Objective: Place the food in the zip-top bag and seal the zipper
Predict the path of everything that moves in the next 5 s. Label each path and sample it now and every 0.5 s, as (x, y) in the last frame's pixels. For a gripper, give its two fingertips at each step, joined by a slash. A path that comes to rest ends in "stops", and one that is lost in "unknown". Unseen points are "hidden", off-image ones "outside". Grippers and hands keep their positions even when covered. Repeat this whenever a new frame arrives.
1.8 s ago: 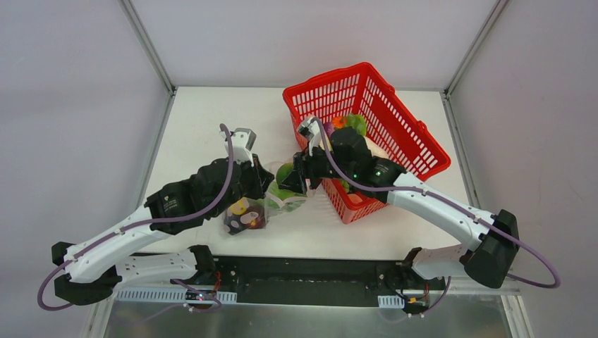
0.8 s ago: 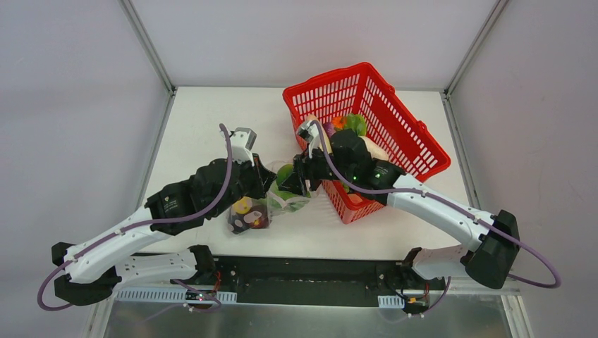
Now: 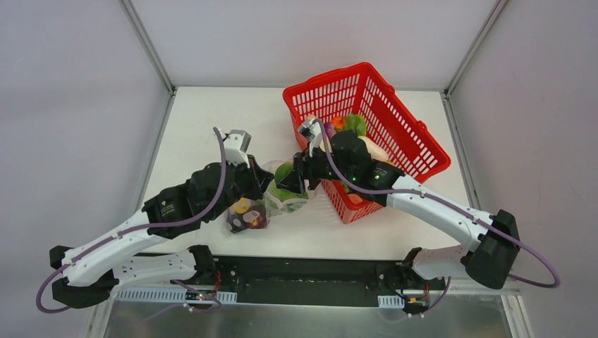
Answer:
green-yellow mango: (285, 175) (285, 187) (272, 184) (249, 198) (245, 200) (245, 200) (245, 200) (244, 200) (243, 199) hidden hidden
dark red apple: (255, 218) (254, 218) (250, 217) (248, 216) (247, 216) (247, 216) (246, 216) (245, 216) (243, 215) stops
dark avocado: (236, 223) (235, 222) (232, 220) (230, 219) (229, 218) (229, 218) (229, 218) (227, 218) (226, 217) stops
robot's left gripper: (272, 173)/(272, 173) (270, 173)/(270, 173) (263, 171)/(263, 171) (265, 172)/(265, 172) (264, 173)/(264, 173) (264, 173)/(264, 173) (264, 173)/(264, 173) (263, 172)/(263, 172) stops
robot's right gripper: (277, 184)/(286, 176) (268, 195)/(281, 180) (279, 194)/(286, 184) (272, 198)/(279, 190) (305, 176)/(318, 164) (346, 138)/(375, 138) (346, 141)/(373, 147) (344, 149)/(370, 154) (341, 140)/(365, 145) (364, 154)/(388, 159) (378, 169)/(400, 171)

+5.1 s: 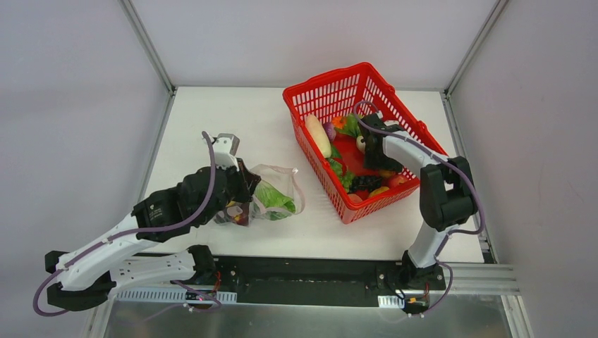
yellow lemon: (385, 170) (377, 165) (365, 144) (337, 143) (308, 164) (278, 190) (250, 203) stops
robot's right gripper: (377, 169)/(397, 171) (370, 167)/(382, 170) (361, 152)/(373, 155) (336, 144)/(343, 144) (303, 185)/(309, 179) (281, 197)/(289, 189) (272, 202)/(284, 188) (298, 173)/(317, 160) (348, 144)/(374, 151) (365, 149)/(389, 163) (376, 161)/(397, 179)

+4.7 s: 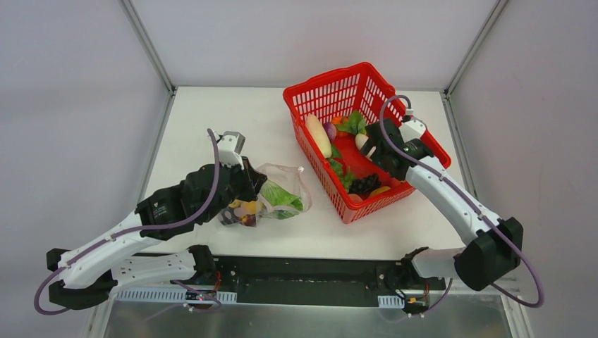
orange fruit: (378, 193) (378, 193) (378, 193) (370, 190) (366, 190) (366, 194) (365, 195) (365, 195) (366, 192) (366, 185) (363, 172)
robot's right gripper: (371, 151)/(394, 167) (382, 164)/(401, 182) (376, 174)/(396, 187) (371, 181)/(386, 192) (354, 164)/(374, 175) (357, 169)/(380, 181) (360, 185)/(384, 192) (356, 192)/(380, 198) (359, 197)/(378, 201) (359, 170)/(377, 176) (354, 164)/(371, 171)

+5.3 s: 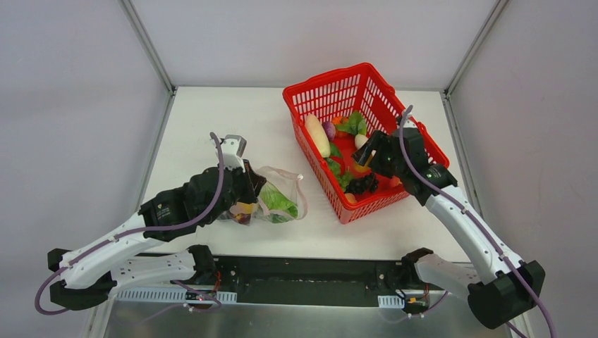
orange fruit: (362, 164) (341, 174) (319, 184) (301, 189) (289, 186) (280, 185) (275, 188) (271, 191) (268, 192) (266, 193) (263, 194)
robot's right gripper: (354, 155)/(370, 162) (348, 153)/(363, 159) (328, 168)/(336, 167) (293, 197)/(302, 192) (279, 187)/(291, 185) (272, 191)/(286, 187) (273, 190)/(286, 185) (284, 192)/(292, 187) (297, 184)/(308, 180) (293, 182)/(303, 179) (296, 182)/(302, 179)

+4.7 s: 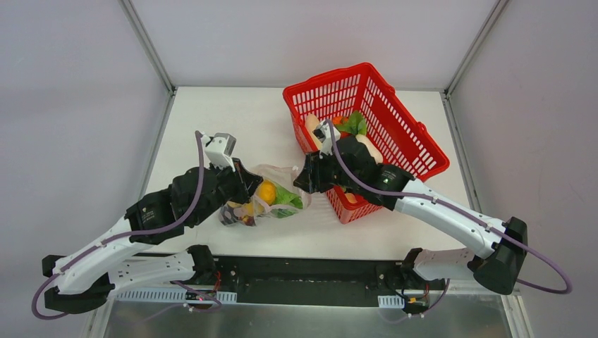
clear zip-top bag: (265, 194) (263, 195) (263, 194) (262, 194) (261, 194) (262, 186) (265, 173) (266, 165) (268, 164) (267, 168) (259, 192)
yellow lemon: (248, 207) (246, 208) (245, 207) (244, 207) (242, 206) hidden (258, 177) (258, 177) hidden (256, 183) (242, 203)
orange fruit: (265, 193) (262, 194) (262, 193) (262, 193) (260, 192) (257, 183) (257, 168) (258, 159) (259, 159) (258, 160) (247, 183)
green lettuce: (285, 199) (281, 201) (281, 199) (280, 200) (278, 200) (277, 189) (277, 176) (277, 170) (277, 169) (275, 169) (269, 191)
dark red apple: (246, 218) (244, 218) (244, 218) (243, 217) (241, 216) hidden hidden hidden hidden (259, 193) (248, 222)
dark avocado: (228, 216) (227, 216) (226, 215) (224, 215) (223, 214) hidden hidden hidden hidden (249, 198) (239, 236)
robot's left gripper: (261, 176)/(261, 176) (256, 177)/(256, 177) (259, 178)/(259, 178) (257, 176)/(257, 176) (255, 176)/(255, 176) (245, 176)/(259, 180) (243, 186)/(267, 202) (236, 172)/(261, 192) (252, 170)/(262, 179) (251, 175)/(251, 175) (239, 178)/(239, 178)
robot's right gripper: (295, 182)/(303, 179) (297, 181)/(299, 181) (297, 181)/(298, 181) (292, 184)/(300, 180) (292, 186)/(294, 185) (291, 174)/(291, 174) (290, 150)/(290, 150) (291, 145)/(291, 145) (291, 145)/(291, 145) (291, 145)/(291, 145) (290, 135)/(298, 138)

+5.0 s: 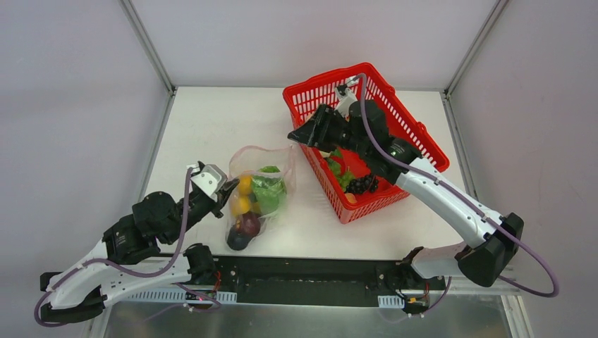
dark red apple: (248, 224) (244, 221) (244, 221) (245, 223) (247, 225) (247, 227) (248, 227) (248, 227) (249, 227) (253, 221) (257, 215)
dark avocado: (238, 239) (230, 231) (230, 231) (231, 232) (232, 234) (233, 234) (233, 234) (233, 234) (234, 234) (242, 228) (252, 221)
red plastic basket: (364, 140) (364, 140) (364, 140) (376, 131) stops
robot's left gripper: (238, 178)/(238, 178) (231, 179)/(231, 179) (228, 178)/(228, 178) (234, 183)/(234, 183) (236, 188)/(236, 188) stops
robot's right gripper: (289, 135)/(299, 138) (305, 161)/(308, 160) (307, 181)/(309, 180) (316, 170)/(330, 165) (303, 183)/(311, 160) (300, 185)/(301, 164) (297, 175)/(296, 165) (294, 171)/(293, 164) (294, 175)/(293, 166) (293, 172)/(293, 168) (294, 168)/(294, 168)

